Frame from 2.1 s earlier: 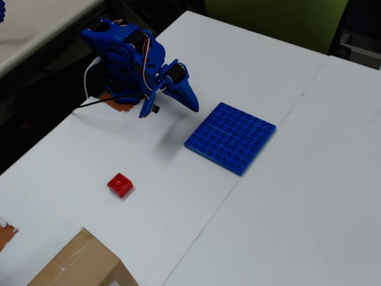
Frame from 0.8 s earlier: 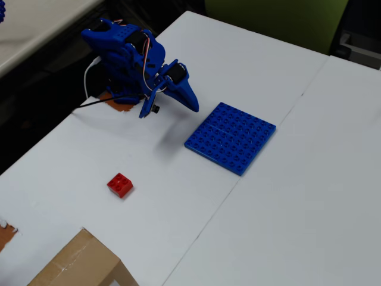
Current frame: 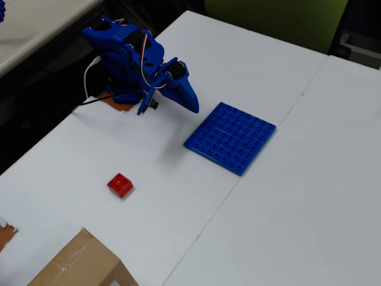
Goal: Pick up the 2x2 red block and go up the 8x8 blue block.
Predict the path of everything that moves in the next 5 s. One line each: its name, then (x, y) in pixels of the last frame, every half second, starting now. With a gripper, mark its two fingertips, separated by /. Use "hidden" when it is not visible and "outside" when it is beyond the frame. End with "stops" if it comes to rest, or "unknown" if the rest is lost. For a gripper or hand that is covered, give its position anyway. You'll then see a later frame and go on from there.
gripper: (197, 116)/(197, 116) (190, 111)/(190, 111) (160, 123)/(161, 123) (135, 149)/(139, 145) (121, 172)/(129, 163) (114, 185)/(128, 171) (114, 189)/(132, 172) (111, 194)/(130, 175) (112, 195)/(127, 179) (112, 195)/(122, 185) (114, 190)/(124, 179)

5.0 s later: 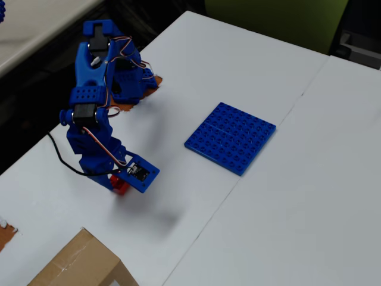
red 2x2 block: (121, 183) (132, 166) (153, 141) (183, 122) (211, 107) (224, 103) (226, 103) stops
gripper: (114, 190)/(124, 179) (128, 173)/(136, 162) (150, 148)/(155, 138) (192, 122)/(189, 115) (218, 108)/(209, 103) (230, 106)/(219, 102) (233, 104)/(222, 99) stops

